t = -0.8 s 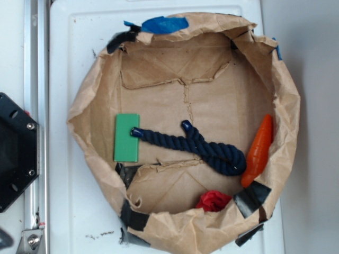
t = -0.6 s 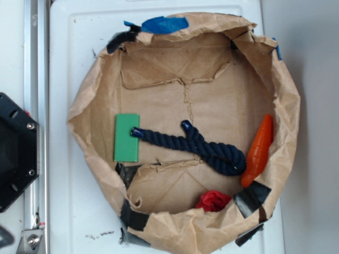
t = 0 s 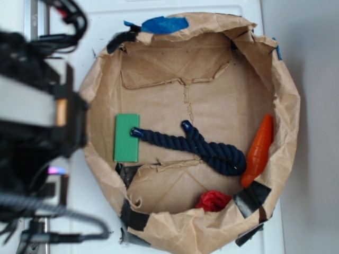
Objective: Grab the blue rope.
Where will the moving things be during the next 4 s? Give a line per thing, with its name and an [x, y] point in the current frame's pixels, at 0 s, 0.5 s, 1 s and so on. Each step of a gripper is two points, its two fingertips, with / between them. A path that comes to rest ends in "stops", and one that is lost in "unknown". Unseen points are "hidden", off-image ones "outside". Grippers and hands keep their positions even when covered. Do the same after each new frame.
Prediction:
blue rope: [197, 149] [197, 149] [197, 149] [197, 149] [197, 149] [183, 150] [152, 142] [134, 114] [134, 82]
black gripper: [45, 108]/[40, 156] [131, 100]/[119, 143] [181, 107]/[167, 146] [201, 119]/[187, 154] [210, 135]/[199, 160] [198, 142]/[190, 161] [165, 133]/[156, 152] [149, 102]/[143, 123] [154, 68]/[152, 89]

